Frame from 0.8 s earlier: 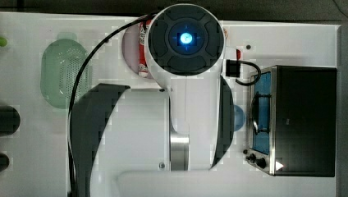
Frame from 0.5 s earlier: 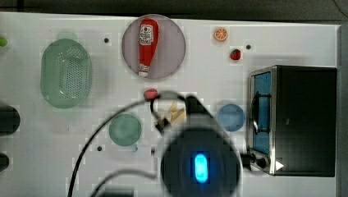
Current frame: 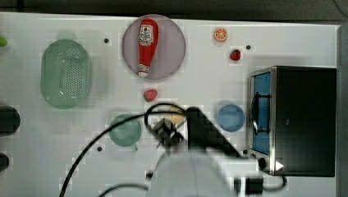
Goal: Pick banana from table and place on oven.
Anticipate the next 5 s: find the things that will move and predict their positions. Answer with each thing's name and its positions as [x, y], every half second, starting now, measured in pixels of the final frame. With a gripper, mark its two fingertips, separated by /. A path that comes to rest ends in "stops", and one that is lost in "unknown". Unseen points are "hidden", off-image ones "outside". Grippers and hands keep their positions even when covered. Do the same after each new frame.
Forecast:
peeled toy banana: [172, 116] [172, 116] [172, 116] [172, 116] [172, 116] [172, 116] hidden [189, 84] hidden hidden hidden
gripper: [199, 163]/[171, 130] [191, 120]/[172, 98] [186, 128]/[170, 110] [183, 127]/[168, 111] [174, 122]/[164, 113] [173, 119]/[167, 113] [180, 118]/[172, 109] [195, 105]/[185, 94] [270, 115]/[263, 104] [306, 133]/[298, 123] [323, 125]/[304, 108]

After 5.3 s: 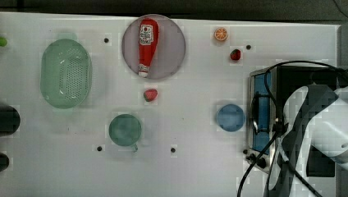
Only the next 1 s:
gripper: [323, 125]/[300, 105] [289, 129]/[264, 106] [211, 122]/[184, 87]

